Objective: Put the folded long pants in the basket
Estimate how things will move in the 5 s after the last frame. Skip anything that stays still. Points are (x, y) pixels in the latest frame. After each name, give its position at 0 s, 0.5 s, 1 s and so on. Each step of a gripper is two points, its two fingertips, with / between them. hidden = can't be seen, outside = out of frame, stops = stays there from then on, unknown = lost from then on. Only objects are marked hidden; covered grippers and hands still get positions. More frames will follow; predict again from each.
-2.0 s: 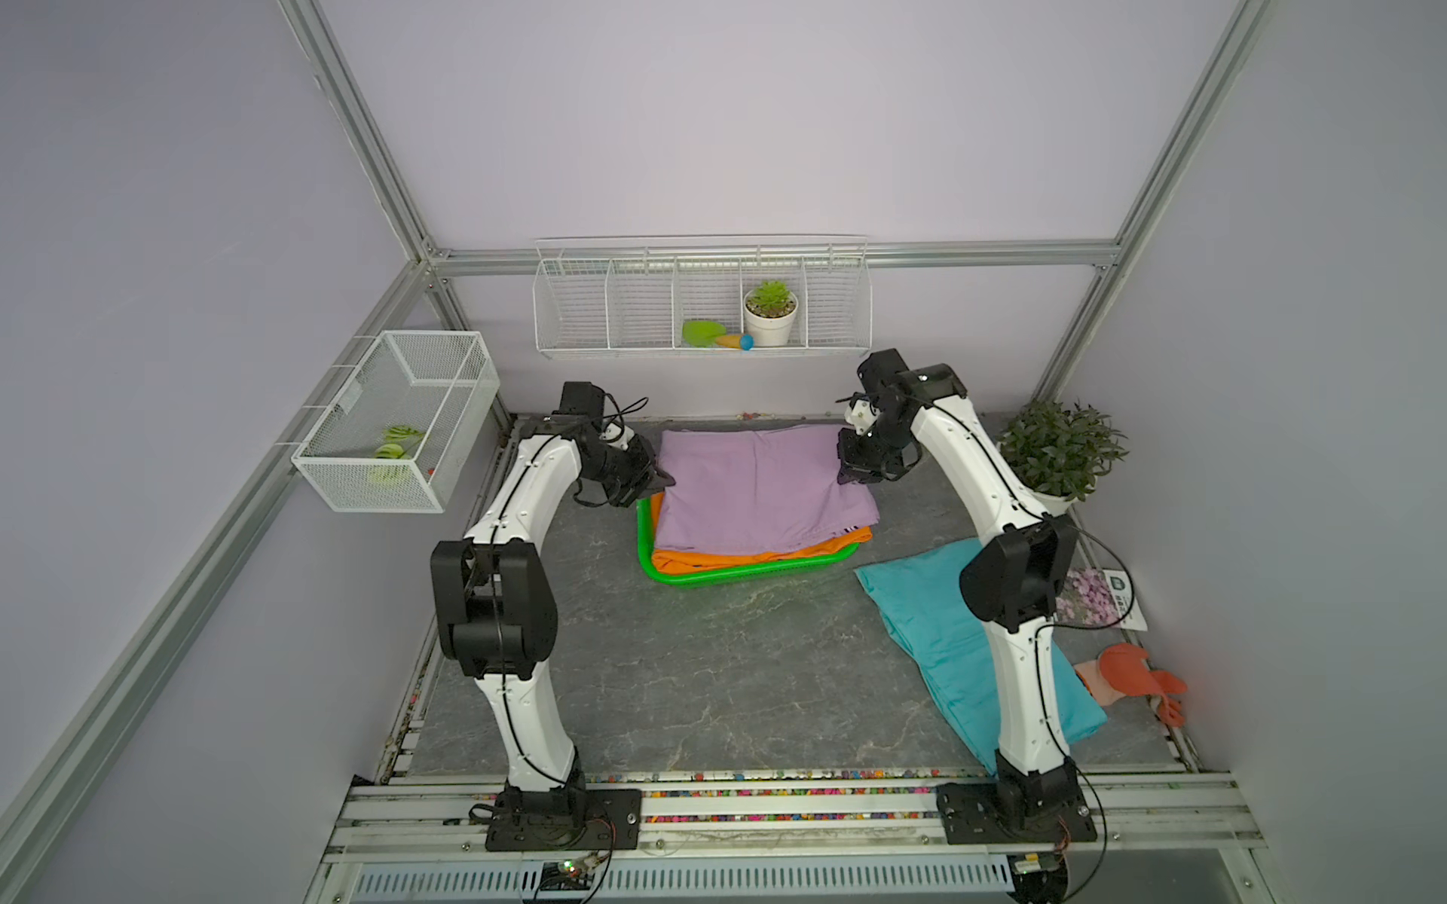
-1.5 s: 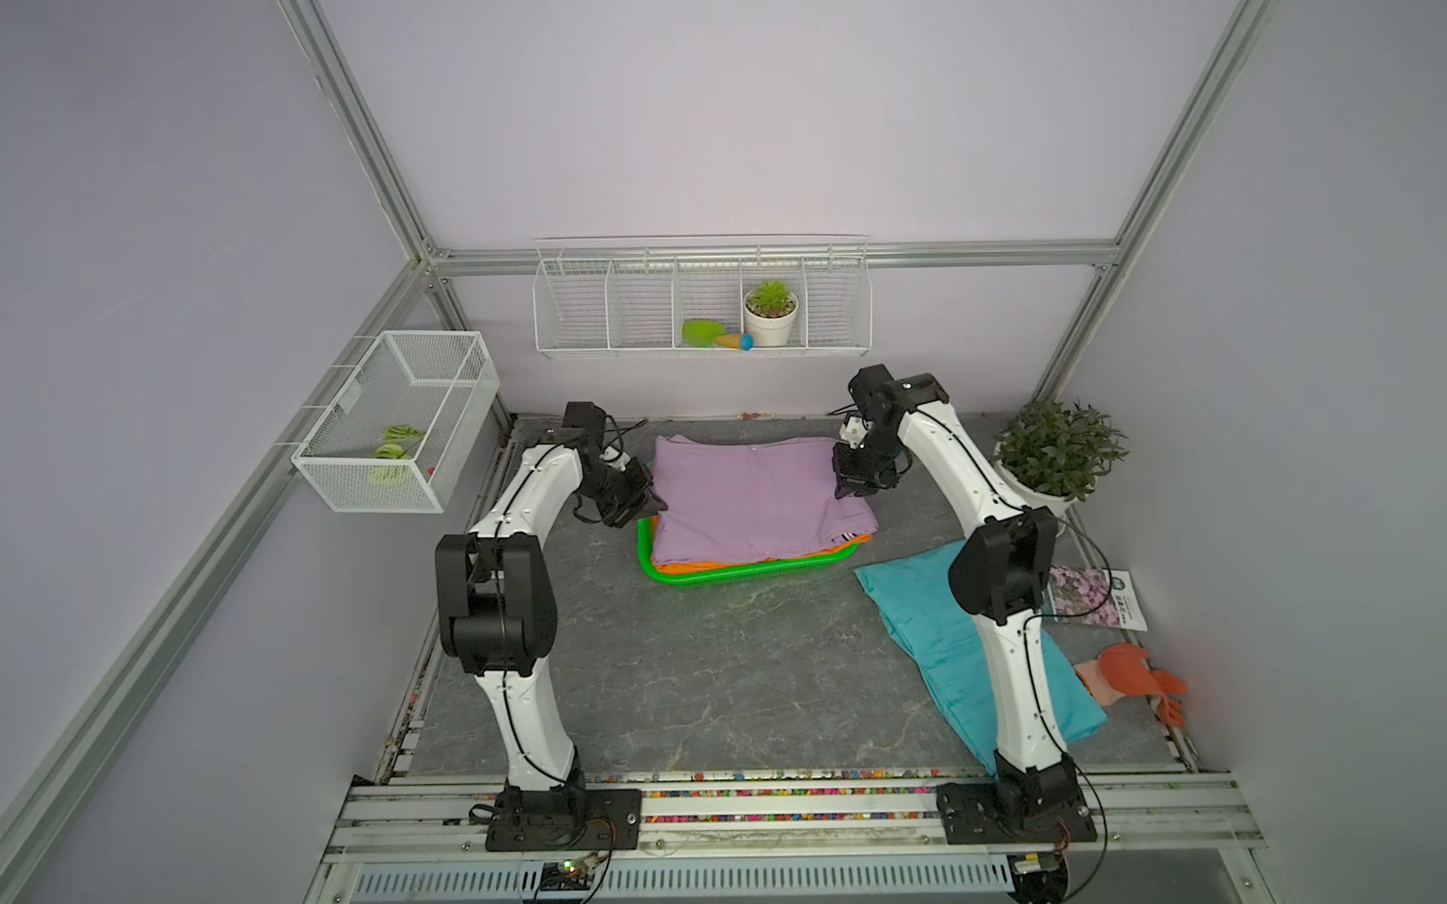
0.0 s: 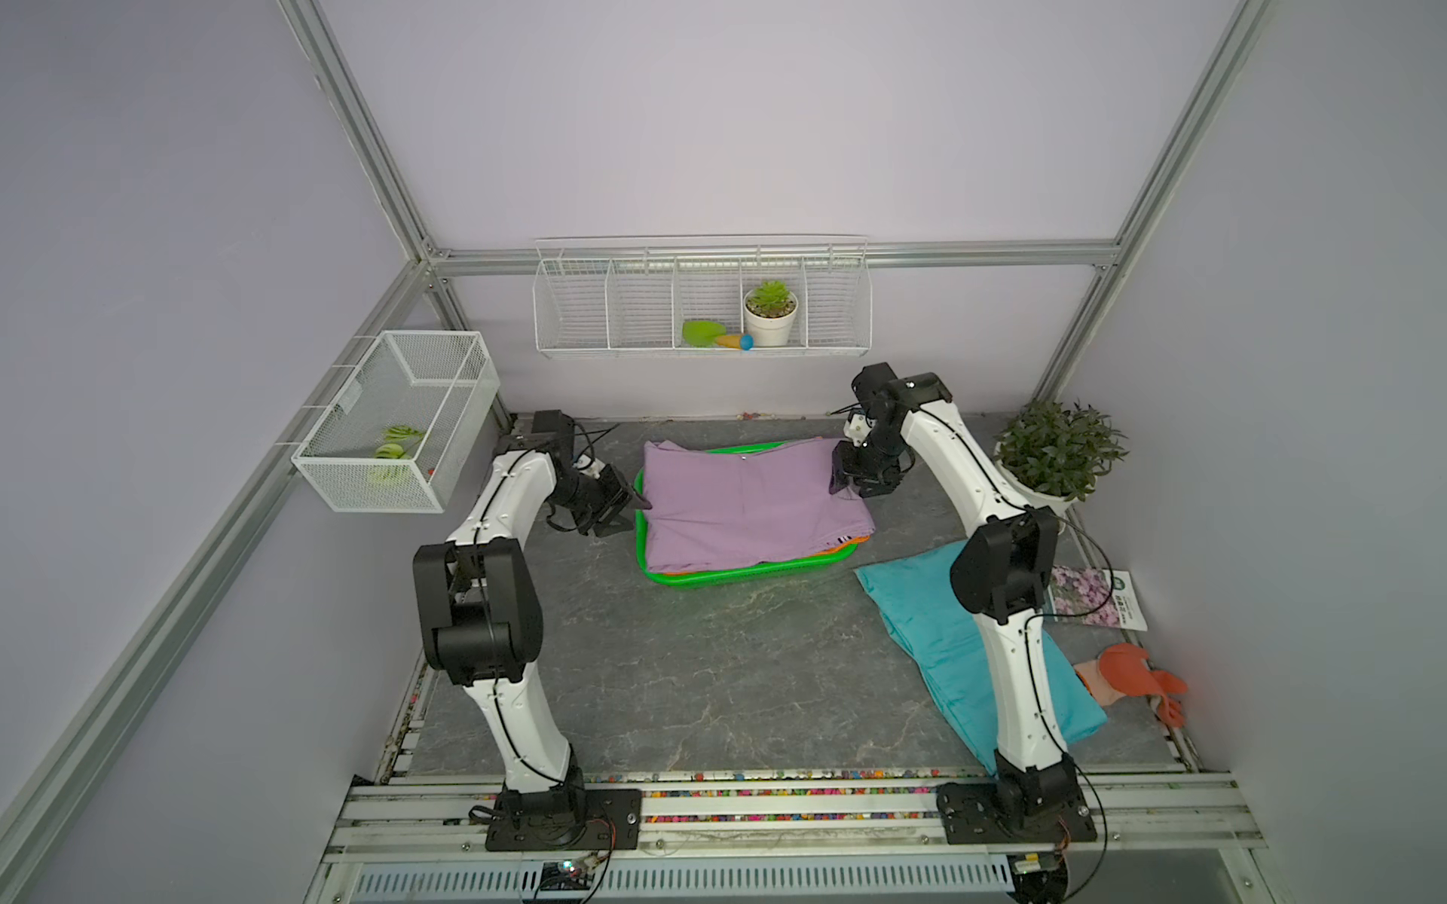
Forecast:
purple folded pants: (751, 506) (751, 506) (685, 505) (619, 504) stops
teal folded pants: (974, 649) (974, 649) (974, 649) (974, 649) (971, 648) (937, 640) (859, 624) stops
green plastic basket: (746, 515) (746, 515) (682, 514) (617, 513) stops
orange folded pants: (753, 511) (753, 511) (687, 511) (622, 511) (622, 511) (622, 511) (622, 511) (622, 511) hidden hidden hidden
robot's left gripper: (635, 524)/(651, 506) (629, 521)/(651, 500) (637, 540)/(657, 521) (634, 540)/(655, 522) (638, 550)/(658, 534) (642, 557)/(662, 542) (680, 576)/(703, 565) (756, 604)/(783, 600) (758, 587)/(786, 586) (771, 585)/(772, 585) (763, 586)/(763, 586)
robot's right gripper: (832, 491)/(861, 494) (837, 479)/(875, 487) (798, 500)/(827, 509) (765, 501)/(804, 508) (907, 568)/(946, 582) (828, 585)/(861, 591) (800, 598)/(834, 596) (934, 609)/(975, 630) (943, 626)/(985, 649) (942, 621)/(984, 644) (935, 641)/(973, 662)

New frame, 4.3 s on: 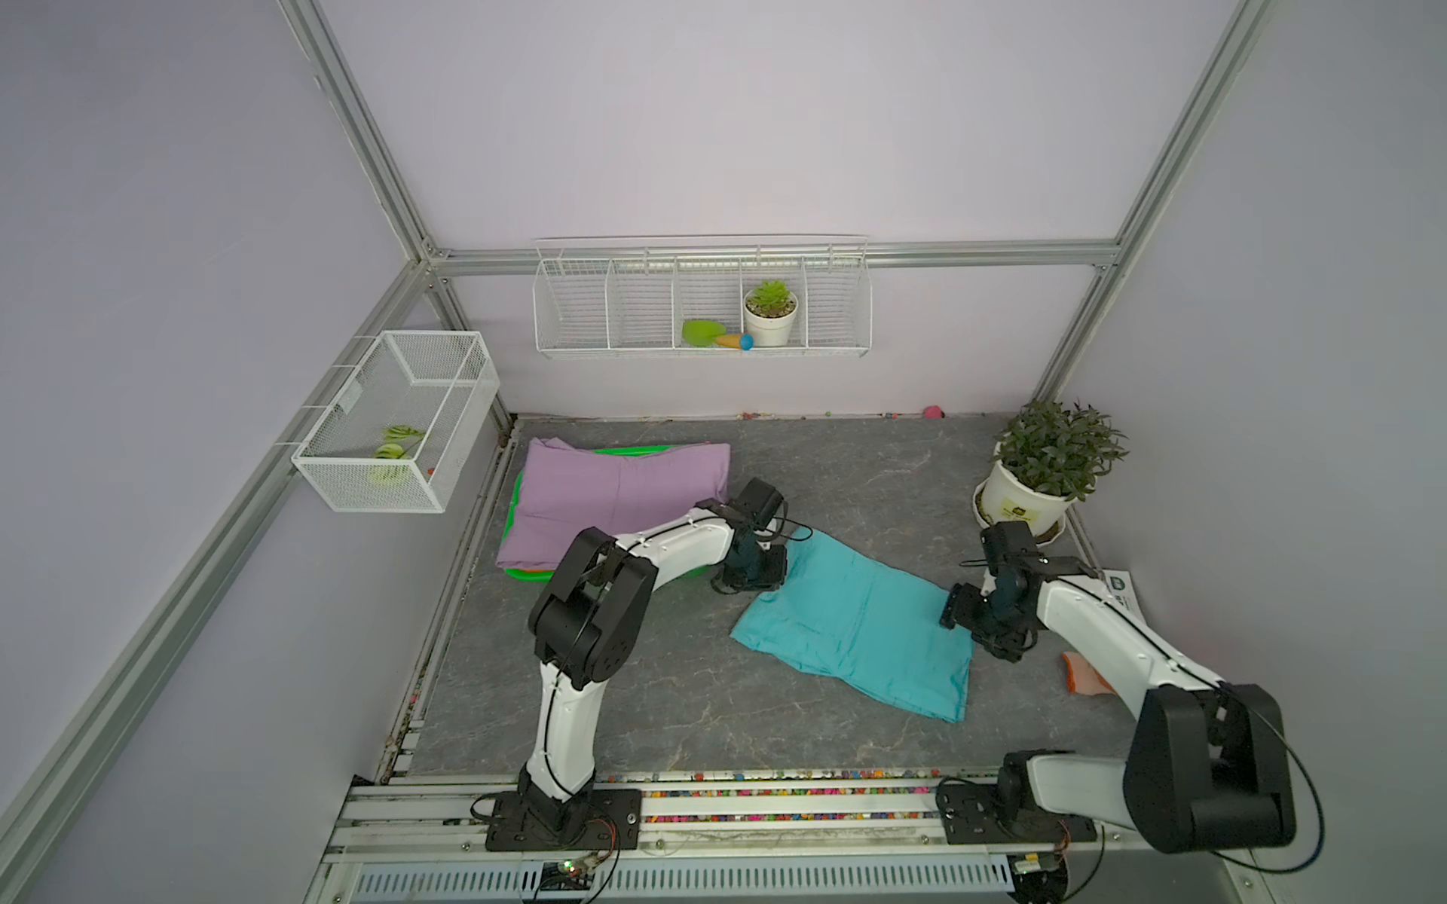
purple folded pants: (619, 504) (616, 504) (615, 504) (615, 504) (615, 504) (615, 504) (615, 504) (617, 505) (636, 510) (694, 522) (744, 531)
teal folded pants: (859, 624) (852, 618) (850, 617) (855, 615) (875, 581) (731, 521) (623, 492) (600, 505) (619, 515) (676, 528) (733, 526)
green plastic basket: (617, 513) (613, 513) (613, 513) (613, 513) (613, 513) (613, 513) (613, 513) (614, 513) (631, 517) (689, 529) (739, 540)
orange folded pants: hidden hidden hidden hidden hidden hidden hidden (618, 511) (636, 514) (695, 527) (746, 538)
robot's left gripper: (773, 587)/(778, 587) (764, 586)/(765, 586) (762, 586)/(763, 586) (765, 582)/(765, 582) (789, 550)/(789, 550) (608, 480)/(608, 480) (512, 474)/(512, 474) (524, 484)/(524, 484) (529, 502)/(530, 502) (603, 544)/(603, 544) (636, 508)/(636, 508)
robot's right gripper: (943, 624)/(985, 647) (938, 626)/(978, 648) (932, 640)/(957, 657) (946, 636)/(949, 638) (966, 592)/(970, 595) (826, 501)/(829, 502) (707, 480)/(710, 482) (689, 492)/(692, 493) (705, 505)/(708, 506) (786, 523)/(789, 524) (824, 509)/(828, 510)

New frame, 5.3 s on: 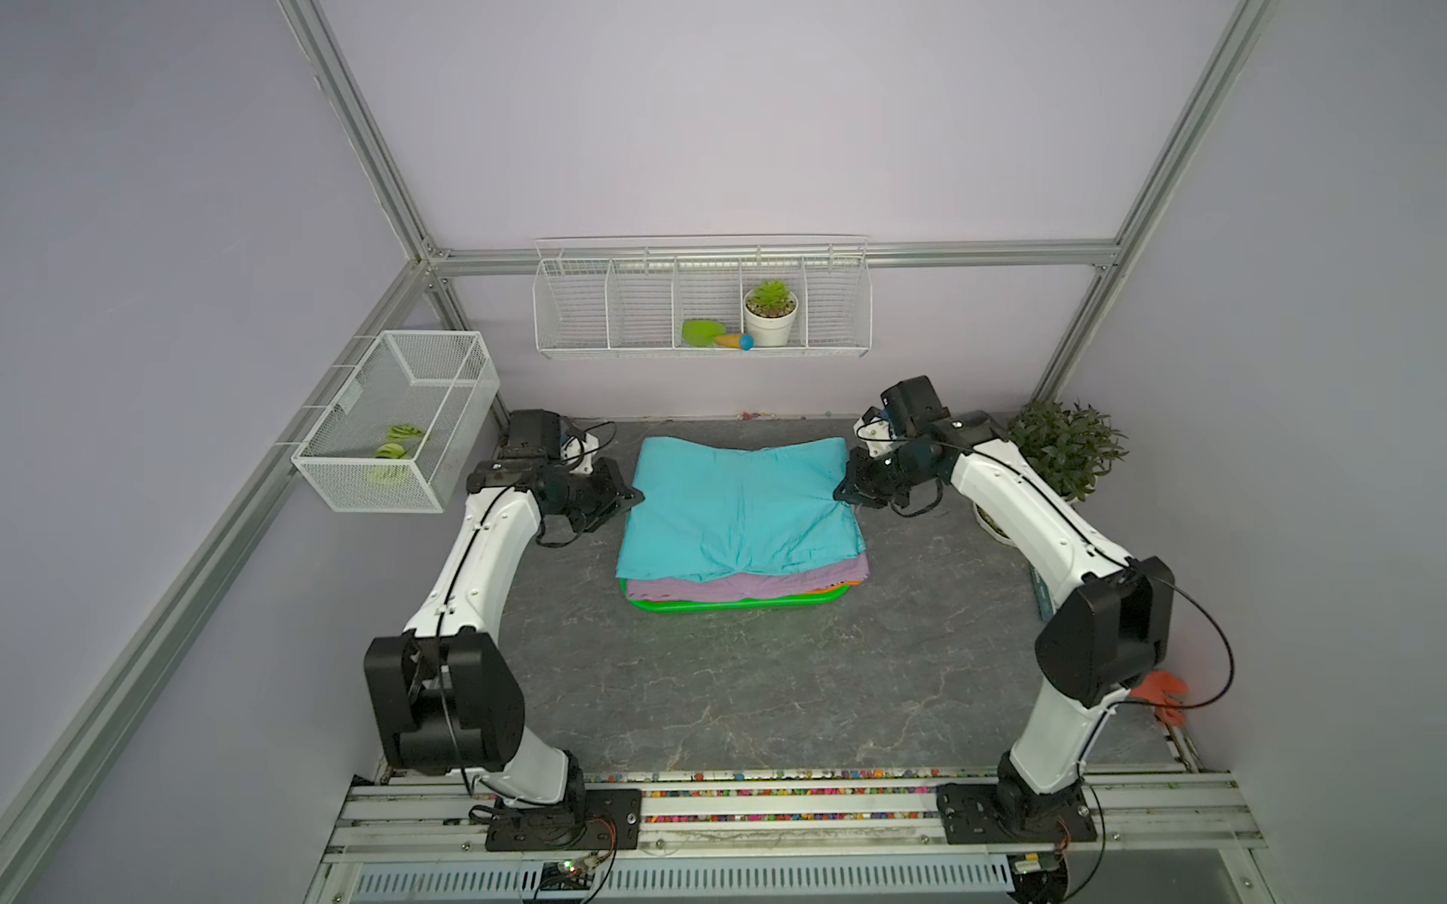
teal folded pants: (742, 508) (742, 524) (744, 529) stops
robot's left gripper: (640, 499)/(640, 499) (647, 524)/(647, 524) (648, 513)/(649, 513) (645, 536)/(647, 533) (575, 502)/(604, 482) (546, 565)/(581, 547) (595, 486)/(600, 484) (687, 538)/(687, 538) (675, 567)/(675, 567) (684, 470)/(684, 470) (670, 485)/(670, 485)
robot's right gripper: (836, 497)/(840, 498) (832, 516)/(836, 517) (839, 509)/(842, 511) (837, 525)/(846, 529) (866, 483)/(904, 493) (933, 549)/(979, 557) (890, 461)/(912, 464) (776, 501)/(784, 506) (825, 464)/(832, 470) (797, 492)/(805, 496) (809, 581)/(814, 583)

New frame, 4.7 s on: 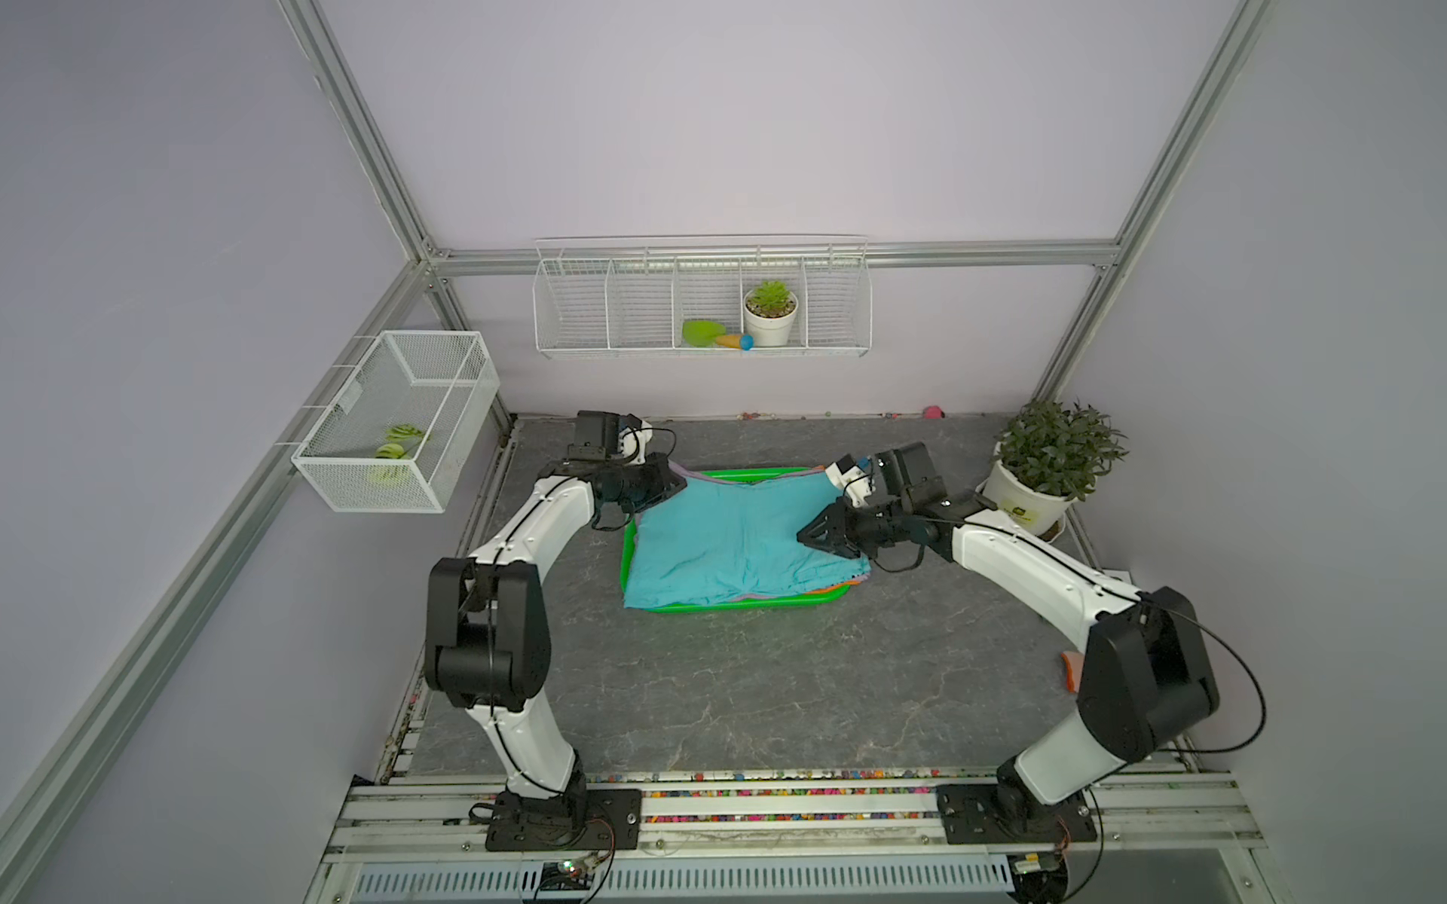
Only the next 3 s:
robot's left gripper: (685, 484)/(685, 484) (660, 478)/(662, 476) (538, 556)/(574, 538) (545, 569)/(584, 557) (548, 544)/(592, 535) stops
robot's right gripper: (797, 538)/(803, 542) (817, 585)/(824, 588) (919, 547)/(960, 554) (978, 563)/(1020, 573) (955, 534)/(999, 541) stops

